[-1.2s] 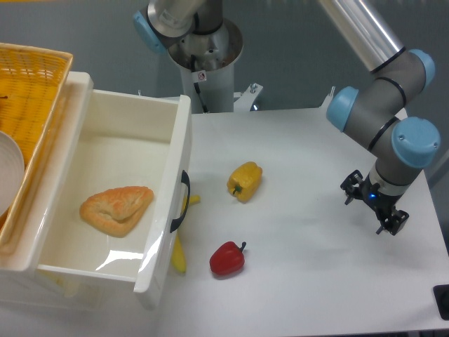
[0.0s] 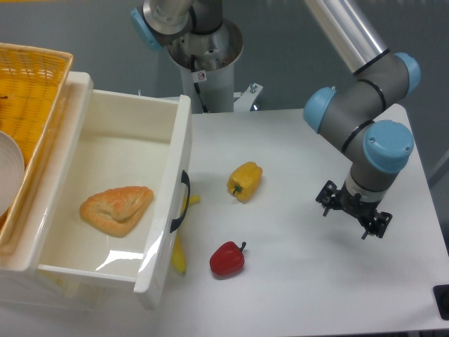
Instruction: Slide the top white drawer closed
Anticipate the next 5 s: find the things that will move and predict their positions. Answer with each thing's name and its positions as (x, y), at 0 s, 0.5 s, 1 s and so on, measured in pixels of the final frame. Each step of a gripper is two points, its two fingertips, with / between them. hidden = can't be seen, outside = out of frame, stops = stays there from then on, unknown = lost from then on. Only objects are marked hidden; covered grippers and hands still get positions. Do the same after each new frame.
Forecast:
white drawer with black handle: (118, 192) (118, 192) (118, 192) (118, 192) (118, 192) (118, 192) (117, 192) (110, 191) (101, 190) (89, 189) (77, 187)
triangular golden bread: (116, 209) (116, 209) (116, 209) (116, 209) (116, 209) (116, 209) (116, 209) (110, 208) (100, 207) (88, 205) (75, 203)
gripper: (363, 234)/(329, 213) (327, 231)/(299, 226) (276, 239)/(268, 237) (240, 226)/(240, 226) (205, 217)/(205, 217) (192, 216)/(192, 216) (189, 214)/(189, 214) (182, 210)/(182, 210) (171, 210)/(171, 210) (158, 209)/(158, 209) (142, 207)/(142, 207)

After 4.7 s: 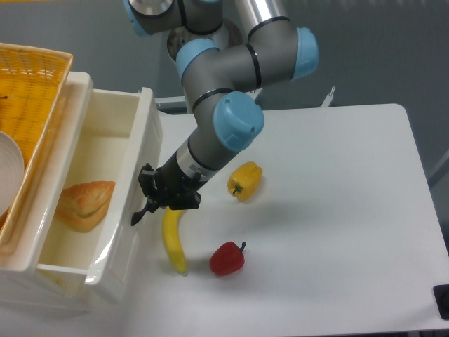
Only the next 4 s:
white drawer with black handle: (83, 188) (72, 186) (60, 184) (52, 183) (48, 183) (45, 182) stops
triangular golden bread: (82, 204) (69, 202) (56, 201) (48, 199) hidden hidden hidden hidden hidden
gripper: (151, 208)/(151, 208) (137, 206)/(137, 206) (124, 204)/(124, 204) (107, 201)/(107, 201) (100, 199)/(100, 199) (149, 212)/(136, 206) (246, 215)/(221, 206) (322, 216)/(282, 204) (369, 208)/(332, 189)

